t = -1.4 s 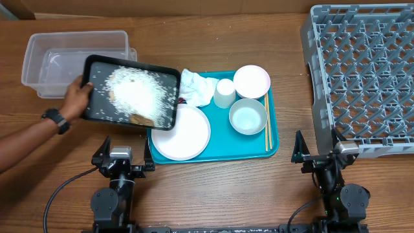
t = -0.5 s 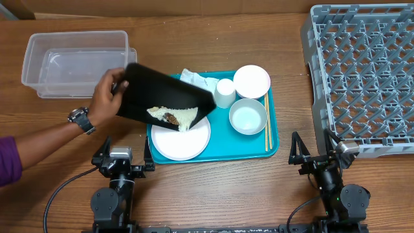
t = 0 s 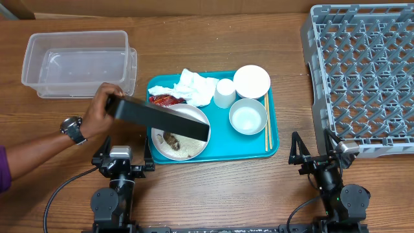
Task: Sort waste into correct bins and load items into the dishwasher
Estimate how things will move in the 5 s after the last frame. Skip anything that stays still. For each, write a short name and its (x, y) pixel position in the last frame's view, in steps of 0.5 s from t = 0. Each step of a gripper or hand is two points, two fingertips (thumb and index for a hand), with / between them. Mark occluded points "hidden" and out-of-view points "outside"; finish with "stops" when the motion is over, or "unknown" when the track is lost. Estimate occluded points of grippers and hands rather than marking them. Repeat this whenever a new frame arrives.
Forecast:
black tray: (158, 118) (122, 115) (85, 112) (70, 134) (73, 149) stops
human hand: (117, 106)/(124, 95) (81, 101)/(79, 95) (45, 97)/(35, 95) (32, 124)/(23, 120) (36, 144)/(29, 138) outside outside outside outside outside outside

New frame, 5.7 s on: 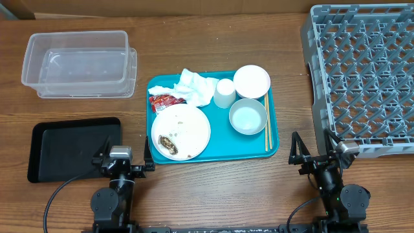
pale grey bowl: (248, 116) (248, 116) (248, 116) (248, 116) (248, 116) (248, 116) (248, 116) (248, 116) (248, 117) (250, 119) (268, 100)
robot's right gripper: (294, 132)/(325, 129) (294, 132)/(325, 129) (302, 130)/(336, 129) (294, 151)/(304, 129) (293, 126)/(314, 122) (244, 119)/(278, 113) (228, 133)/(256, 122) (220, 124)/(238, 117) (223, 127)/(237, 122) (230, 127)/(234, 126) (238, 118)/(238, 118)

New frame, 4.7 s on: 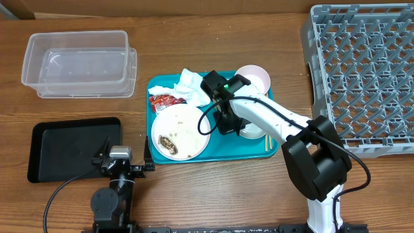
pale grey bowl: (251, 120) (282, 83) hidden hidden hidden hidden hidden hidden hidden hidden hidden
robot's right gripper: (236, 128)/(236, 128) (267, 74)/(267, 74) outside outside outside outside outside outside outside outside outside

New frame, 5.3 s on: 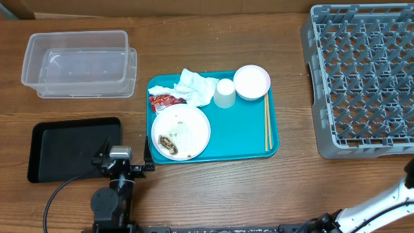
robot's right gripper: outside outside (253, 67)/(277, 70) (253, 80)/(270, 82) (257, 84)/(274, 87) (271, 89)/(277, 91) (247, 69)/(274, 76) (213, 88)/(242, 84) (216, 88)/(243, 86) (211, 92)/(232, 89) (216, 88)/(234, 86)

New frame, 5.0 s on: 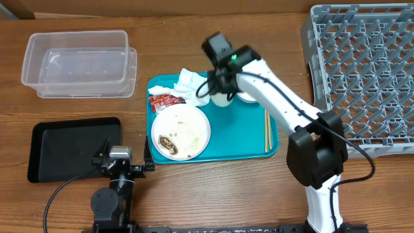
pale pink bowl: (252, 85) (252, 85) (252, 85) (252, 85) (252, 85) (252, 85) (252, 85) (252, 85) (252, 85) (253, 88) (291, 79)
wooden chopstick: (268, 116) (268, 116) (268, 116) (268, 116) (268, 116) (268, 116) (268, 116) (268, 116) (268, 116) (273, 114) (272, 106)
robot's right gripper: (216, 88)/(234, 86) outside/(356, 8) outside outside outside outside outside (259, 50)/(286, 54) (225, 84)/(240, 83) (233, 92)/(239, 91) (250, 61)/(250, 61)

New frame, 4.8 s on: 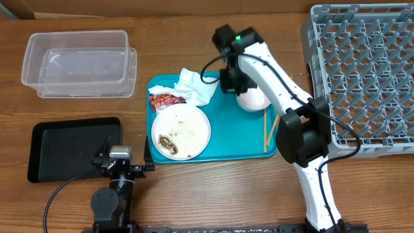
pale pink bowl: (254, 94) (346, 56) hidden (413, 78) (411, 81) (411, 92) (412, 100) (412, 100) (413, 104) stops
wooden chopstick: (279, 111) (261, 100) (242, 87) (244, 89) (252, 95) stops
robot's right gripper: (239, 91)/(239, 91) (313, 18)/(313, 18) outside outside outside outside outside outside outside outside outside

